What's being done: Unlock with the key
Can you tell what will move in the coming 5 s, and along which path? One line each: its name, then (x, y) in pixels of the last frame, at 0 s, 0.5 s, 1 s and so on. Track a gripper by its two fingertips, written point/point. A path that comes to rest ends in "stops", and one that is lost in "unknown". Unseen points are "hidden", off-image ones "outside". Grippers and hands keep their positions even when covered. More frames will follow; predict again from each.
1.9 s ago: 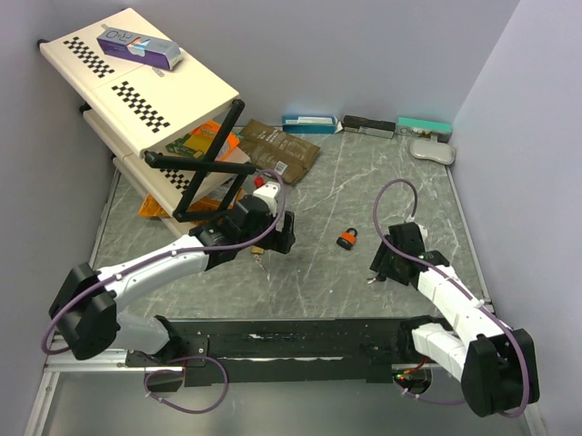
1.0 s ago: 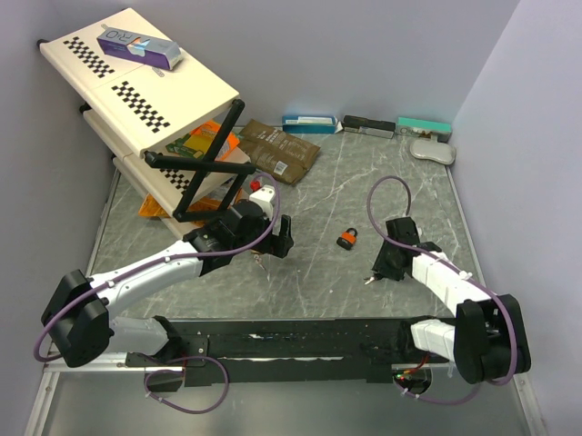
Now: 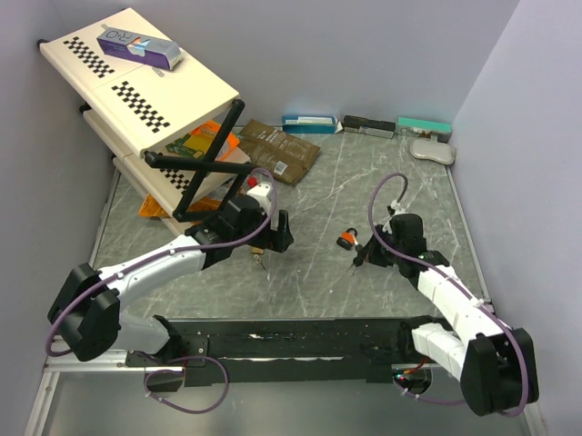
bunch of black-headed keys: (357, 259) (329, 252) (310, 250) (310, 250) (308, 257) (304, 265) (303, 266) (303, 263) (308, 260) (345, 247) (367, 242)
robot's left gripper: (264, 232)/(291, 239) (287, 225)/(308, 229) (301, 233)/(310, 234) (309, 234)/(309, 234) (307, 243)/(307, 243) (305, 249)/(305, 249) (306, 250)/(306, 250) (305, 250)/(305, 251) (299, 240)/(308, 251) (302, 233)/(321, 244) (319, 237)/(340, 247)
robot's right gripper: (359, 254)/(359, 254) (322, 252)/(322, 252) (312, 246)/(312, 246) (311, 246)/(311, 246) (308, 249)/(318, 244) (304, 257)/(308, 252) (300, 259)/(303, 256) (301, 259)/(301, 259) (305, 254)/(305, 254) (350, 234)/(350, 234) (368, 241)/(368, 241)

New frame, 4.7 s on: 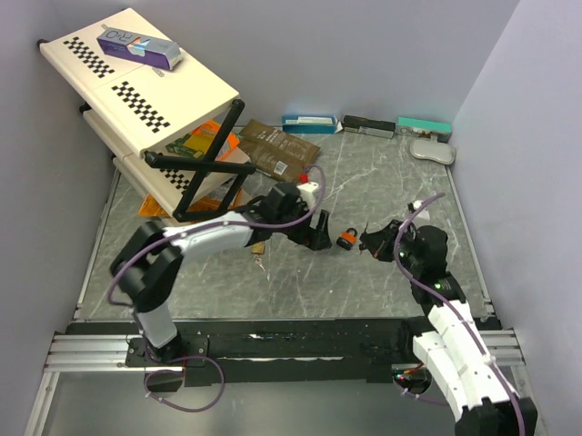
bunch of black-headed keys: (364, 240) (369, 244) (373, 248) (374, 248) (374, 249) (375, 249) (373, 250) (357, 255) (351, 254) stops
robot's left gripper: (309, 235)/(330, 245) (324, 236)/(345, 246) (332, 244)/(352, 254) (334, 244)/(354, 256) (338, 243)/(358, 254) (342, 246)/(363, 258) (328, 242)/(350, 250) (333, 214)/(359, 217) (334, 225)/(358, 227) (340, 228)/(363, 231) (347, 243)/(357, 244)
robot's right gripper: (362, 237)/(362, 237) (371, 245)/(371, 245) (374, 244)/(374, 244) (374, 246)/(374, 246) (374, 247)/(374, 247) (374, 247)/(374, 247) (374, 245)/(374, 245) (350, 254)/(350, 254) stops

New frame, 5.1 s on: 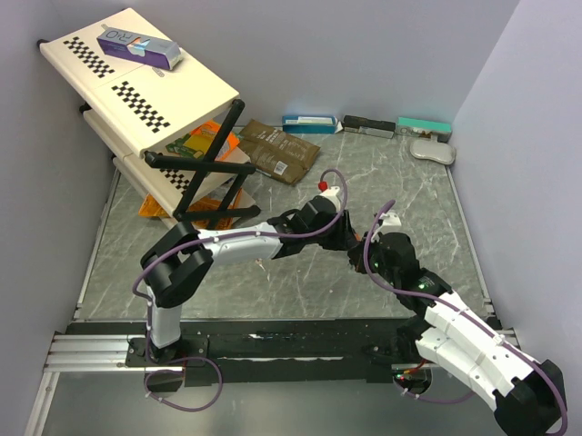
bunch of black-headed keys: (352, 257) (351, 258) (350, 259) (344, 260) (338, 261) (332, 263) (332, 262) (333, 262) (334, 261) (335, 261) (338, 259)
robot's left gripper: (348, 243)/(357, 244) (357, 246)/(357, 246) (354, 245)/(355, 245) (344, 241)/(345, 241) (341, 242)/(342, 242) (341, 248)/(341, 248) (344, 249)/(344, 249) (345, 247)/(345, 248) (341, 239)/(348, 248) (344, 236)/(353, 243) (340, 244)/(348, 249)
robot's right gripper: (351, 252)/(351, 252) (352, 253)/(352, 253) (348, 253)/(351, 253) (333, 255)/(349, 252) (331, 259)/(346, 254) (330, 261)/(338, 253) (330, 257)/(334, 251) (330, 255)/(332, 251) (331, 256)/(333, 254) (333, 256)/(336, 254) (336, 257)/(339, 255)

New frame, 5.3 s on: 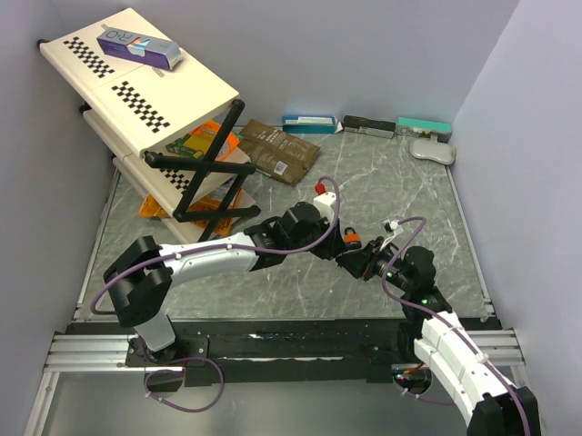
bunch of black-headed keys: (338, 259) (336, 258) (332, 258) (331, 265) (332, 269) (345, 260) (364, 247) (379, 240) (385, 241) stops
robot's left gripper: (344, 246)/(347, 248) (345, 248)/(345, 248) (334, 247)/(334, 247) (335, 252)/(335, 252) (334, 253)/(334, 253) (334, 251)/(334, 251) (335, 235)/(355, 249) (329, 250)/(353, 256) (332, 245)/(357, 250) (338, 239)/(360, 243) (343, 238)/(364, 244)
robot's right gripper: (337, 257)/(340, 255) (330, 262)/(339, 256) (328, 267)/(334, 258) (330, 262)/(331, 259) (329, 263)/(330, 260) (330, 261)/(330, 261) (357, 240)/(357, 240) (382, 235)/(382, 235) (390, 237)/(390, 237) stops

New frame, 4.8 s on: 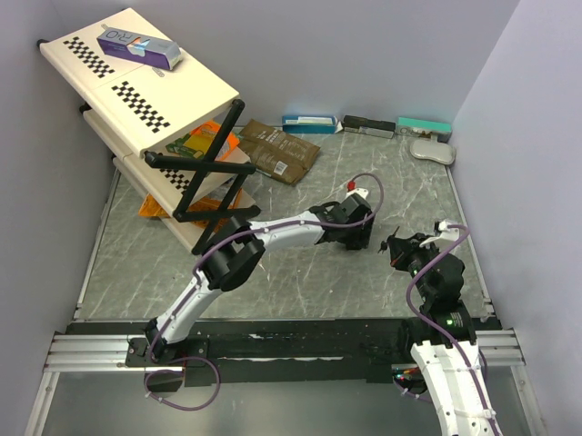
bunch of black-headed keys: (387, 242) (388, 242) (382, 243) (348, 254) (328, 261) (325, 261) (321, 261) (326, 261) (338, 264) (326, 273) (312, 273)
robot's left gripper: (344, 238)/(366, 244) (341, 237)/(360, 245) (338, 236)/(352, 241) (300, 237)/(315, 237) (302, 229)/(315, 226) (302, 234)/(314, 231) (291, 227)/(306, 228) (286, 230)/(299, 238) (280, 223)/(291, 233) (288, 217)/(303, 223) (297, 228)/(313, 233)
robot's right gripper: (391, 238)/(391, 238) (391, 238)/(391, 238) (390, 238)/(390, 238) (354, 247)/(354, 247) (322, 263)/(322, 263) (313, 258)/(313, 258) (318, 259)/(318, 259) (328, 255)/(328, 255) (341, 258)/(341, 258) (328, 268)/(328, 268) (312, 268)/(312, 268)

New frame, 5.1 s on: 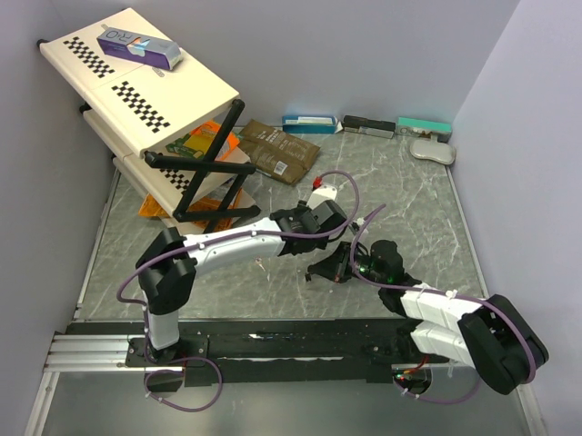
robot's left gripper: (302, 230)/(318, 235) (307, 237)/(323, 242) (308, 239)/(324, 244) (308, 239)/(324, 244) (308, 240)/(324, 245) (308, 241)/(324, 246) (310, 241)/(326, 246) (313, 240)/(330, 245) (316, 239)/(332, 244) (317, 239)/(334, 244) (320, 237)/(336, 241)
robot's right gripper: (310, 267)/(310, 267) (309, 266)/(309, 266) (310, 265)/(310, 265) (312, 263)/(312, 263) (312, 263)/(312, 263) (312, 263)/(312, 263) (313, 263)/(313, 263) (316, 261)/(316, 261) (319, 259)/(319, 259) (321, 259)/(321, 259) (323, 255)/(323, 255)

